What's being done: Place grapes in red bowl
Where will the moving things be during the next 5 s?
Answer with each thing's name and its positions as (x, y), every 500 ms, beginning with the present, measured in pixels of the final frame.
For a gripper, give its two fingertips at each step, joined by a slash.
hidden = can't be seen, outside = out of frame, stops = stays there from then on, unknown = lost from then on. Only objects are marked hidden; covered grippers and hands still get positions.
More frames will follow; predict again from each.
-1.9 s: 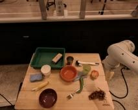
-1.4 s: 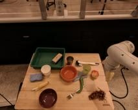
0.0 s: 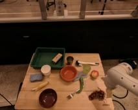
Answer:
bunch of dark purple grapes: (97, 95) (97, 95) (97, 95) (97, 95) (97, 95) (97, 95) (97, 95) (97, 95) (96, 94) (96, 90) (95, 85)
robot's right gripper: (109, 97)/(102, 80) (107, 101)/(101, 84) (107, 103)/(100, 86) (106, 104)/(100, 88) (106, 105)/(99, 88) (105, 105)/(99, 88) (104, 103)/(99, 90) (103, 98)/(102, 95) (102, 96)/(102, 94) (101, 91)/(101, 90) (100, 87)/(99, 86)

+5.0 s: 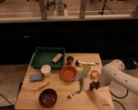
bunch of dark purple grapes: (95, 85) (91, 80) (89, 77) (87, 74) (84, 73) (82, 71) (80, 69) (78, 68) (77, 67) (77, 67) (76, 67)
robot's right gripper: (100, 87)/(99, 86) (96, 82)/(96, 81) (93, 78)/(92, 77) (91, 75)/(90, 74) (88, 73)/(87, 72) (86, 71)/(85, 70) (84, 70)/(83, 69) (81, 69)/(81, 68) (80, 68)/(80, 67) (80, 67)/(79, 66) (79, 67)/(78, 66)

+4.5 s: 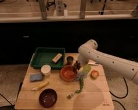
bunch of dark purple grapes: (77, 67) (76, 67) (76, 66) (75, 66) (74, 67) (74, 67) (72, 68) (72, 68) stops
robot's right gripper: (80, 67)/(79, 66) (79, 67)/(78, 66) (78, 66)/(78, 65) (77, 66)/(77, 65) (76, 66)/(76, 66) (76, 67)/(75, 66) (75, 68)/(74, 67) (74, 68)/(73, 67) (73, 68)/(73, 68) stops

